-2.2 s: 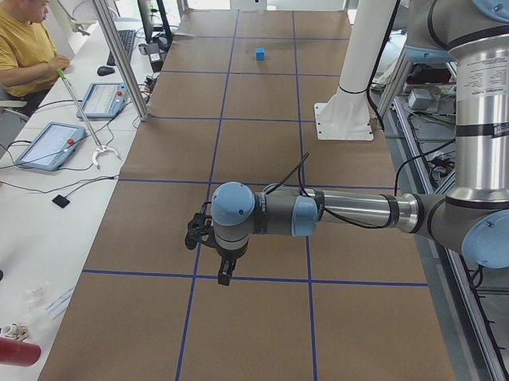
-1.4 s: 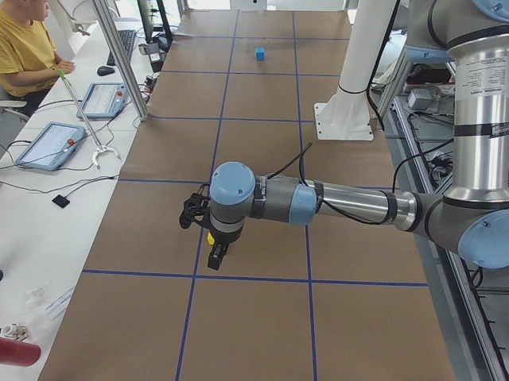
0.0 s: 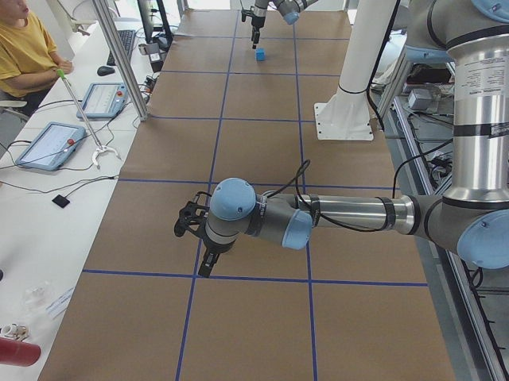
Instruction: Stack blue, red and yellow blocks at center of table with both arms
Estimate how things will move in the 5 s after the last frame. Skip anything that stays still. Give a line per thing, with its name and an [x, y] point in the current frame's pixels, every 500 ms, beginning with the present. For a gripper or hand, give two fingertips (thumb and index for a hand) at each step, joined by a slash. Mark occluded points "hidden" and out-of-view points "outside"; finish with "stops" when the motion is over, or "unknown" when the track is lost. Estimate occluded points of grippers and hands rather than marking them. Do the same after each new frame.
blue block: [260, 54] [260, 54] [260, 56] [251, 68] [244, 82] [245, 105] [247, 116] stops
hand on the left: [60, 70]/[64, 73] [61, 69]/[65, 72] [61, 68]/[65, 71] [61, 69]/[65, 72] [61, 69]/[65, 72] [61, 68]/[65, 72] [58, 59]/[60, 60] [43, 20]/[37, 11] [35, 12]/[32, 5] [41, 25]/[41, 23] [52, 46]/[55, 49]
robot's left gripper: [206, 270]/[218, 242] [205, 271]/[218, 243] [206, 272]/[218, 244] [206, 272]/[218, 244] [206, 272]/[219, 244] [207, 272]/[219, 244] [207, 272]/[220, 245] [205, 267]/[218, 240] [206, 231]/[216, 208] [225, 213]/[224, 192] [232, 208]/[229, 190]
robot's right gripper: [254, 51]/[253, 44] [258, 56]/[256, 49] [259, 58]/[258, 54] [248, 61]/[248, 56] [241, 85]/[242, 80] [242, 110]/[243, 104] [244, 117]/[246, 110] [237, 109]/[240, 99] [222, 61]/[224, 52] [225, 25]/[222, 18] [235, 11]/[230, 5]

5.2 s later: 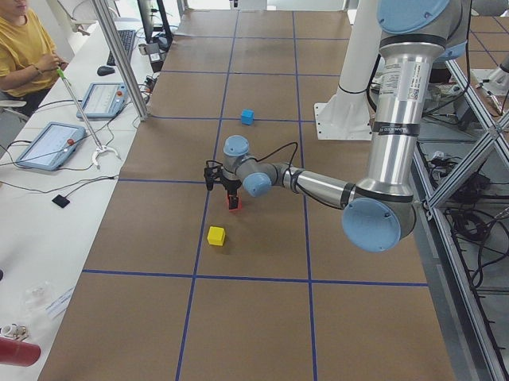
red block: [234, 203] [235, 191] [235, 167] [237, 129] [244, 113] [247, 104] [246, 103] [246, 106] stops
hand on the left: [57, 56]/[61, 61] [37, 81]/[43, 87] [24, 98]/[30, 104] stops
robot's left gripper: [231, 208]/[228, 190] [234, 205]/[233, 195] [234, 178]/[234, 168] [237, 134]/[237, 125] [242, 116]/[243, 108] [245, 112]/[248, 105] [243, 112]/[247, 105] stops
robot's right gripper: [236, 10]/[231, 4] [236, 10]/[231, 4] [241, 11]/[236, 5] [251, 8]/[249, 2] stops

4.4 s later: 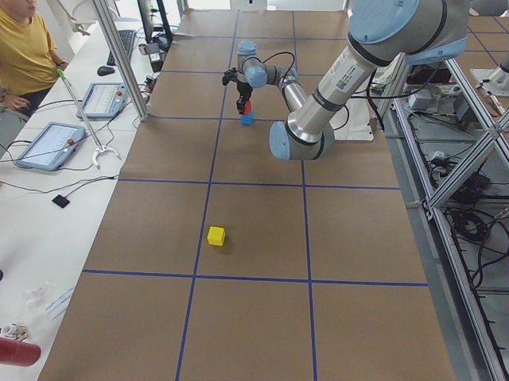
yellow block: [216, 236] [216, 236] [216, 236] [216, 236] [216, 236] [216, 236] [216, 236] [217, 235] [217, 234] [217, 233] [214, 208]
hand on the right: [61, 64]/[64, 68] [61, 64]/[64, 68] [61, 64]/[64, 68] [61, 64]/[64, 68] [55, 57]/[56, 62] [46, 48]/[45, 53] [37, 40]/[33, 44] [35, 37]/[31, 39] [33, 35]/[30, 34] [31, 34]/[28, 29] [32, 30]/[29, 25]
robot's left gripper: [242, 115]/[246, 109] [242, 115]/[246, 109] [243, 116]/[246, 110] [243, 117]/[247, 110] [238, 112]/[244, 101] [224, 136]/[231, 121] [207, 195]/[217, 178] [207, 244]/[217, 224] [209, 244]/[217, 223] [219, 240]/[225, 221] [219, 231]/[224, 220]

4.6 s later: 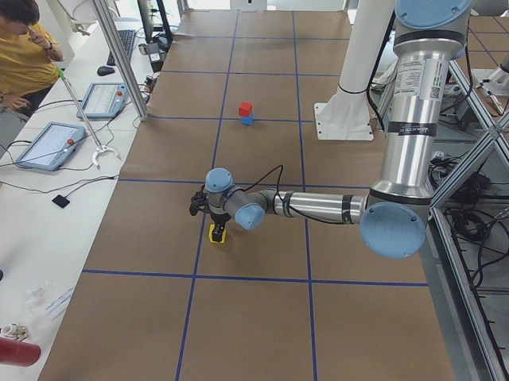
yellow block: [217, 233] [213, 205] [209, 176] [218, 142] [237, 108] [240, 103] [243, 99] stops
hand on the left: [22, 98]/[29, 103] [21, 97]/[28, 103] [20, 97]/[27, 103] [17, 97]/[24, 102] [15, 97]/[21, 101] [16, 94]/[22, 99] [25, 87]/[30, 92] [62, 63]/[67, 65] [64, 68]/[68, 70] [60, 75]/[64, 78] [59, 77]/[63, 79]
hand on the right: [31, 33]/[28, 29] [33, 30]/[29, 25] [34, 26]/[30, 22] [34, 24]/[30, 20] [35, 26]/[32, 23] [48, 46]/[48, 48] [60, 61]/[64, 66] [68, 54]/[75, 53] [65, 59]/[71, 61] [63, 63]/[67, 68] [64, 64]/[68, 68]
robot's left gripper: [219, 240]/[226, 221] [219, 230]/[223, 218] [209, 194]/[214, 184] [218, 143]/[223, 134] [240, 113]/[245, 104] [242, 103]/[247, 95] [244, 105]/[249, 99] stops

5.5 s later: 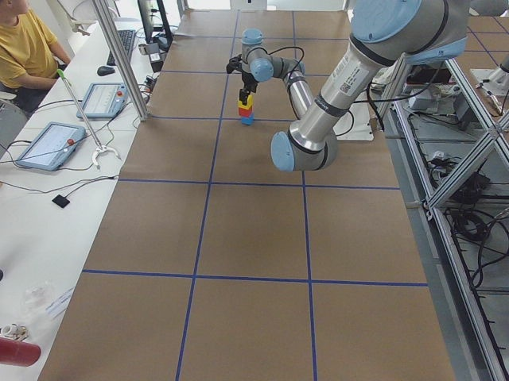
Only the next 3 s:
robot's left gripper: [244, 106]/[253, 94] [229, 124]/[237, 109] [200, 178]/[214, 161] [203, 241]/[214, 217] [215, 265]/[226, 238] [222, 265]/[231, 238] [223, 264]/[232, 237]

